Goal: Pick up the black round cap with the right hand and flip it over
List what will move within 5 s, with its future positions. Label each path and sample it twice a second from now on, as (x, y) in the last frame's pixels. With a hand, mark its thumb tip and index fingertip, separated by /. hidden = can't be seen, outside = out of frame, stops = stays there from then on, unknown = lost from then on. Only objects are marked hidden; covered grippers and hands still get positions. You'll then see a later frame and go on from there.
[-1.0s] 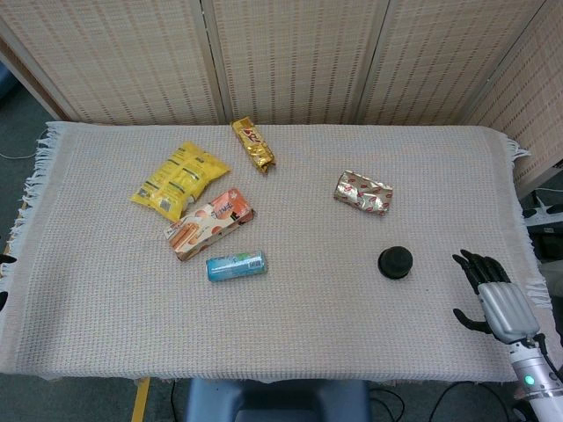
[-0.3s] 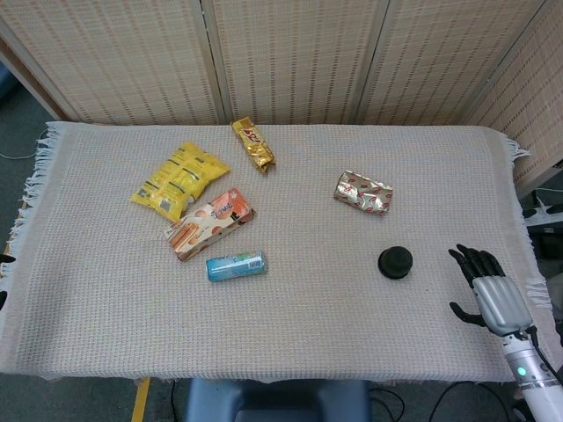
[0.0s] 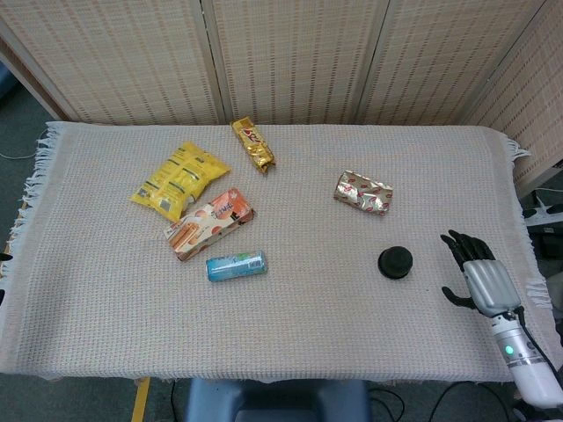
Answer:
black round cap: (396, 262) (396, 262) (396, 262) (394, 261) (395, 261) (401, 256) (393, 245) (445, 258) (418, 247) (408, 249) (410, 260)
black round dice base: (394, 264) (394, 264) (394, 264) (393, 263) (394, 263) (399, 258) (387, 247) (443, 258) (413, 248) (402, 250) (407, 260)
right robot hand: (442, 288)/(441, 236) (413, 276)/(409, 229) (398, 280)/(391, 236) (393, 277)/(386, 237) (394, 277)/(387, 244) (399, 273)/(393, 241) (389, 266)/(386, 223) (442, 277)/(438, 241) (411, 266)/(409, 228) (401, 267)/(398, 230) (408, 277)/(401, 243)

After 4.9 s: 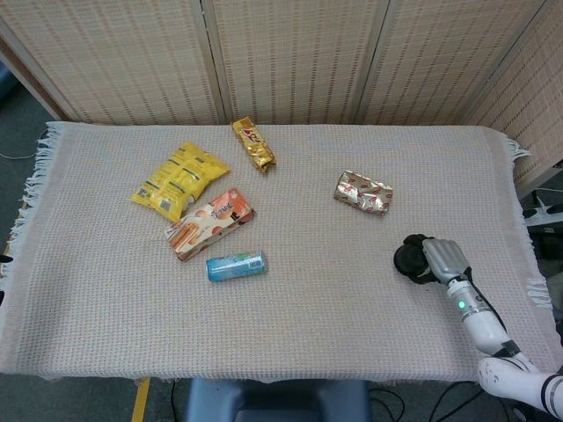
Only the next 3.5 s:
black round cap: (412, 259) (401, 260) (404, 266) (404, 266) (405, 265) (407, 262) (420, 265) (449, 284)
right robot hand: (410, 277)/(403, 243) (400, 276)/(393, 244) (404, 281)/(394, 249) (407, 283)/(396, 237) (406, 281)/(395, 246) (404, 278)/(394, 248) (415, 281)/(408, 252) (442, 298)/(437, 269)

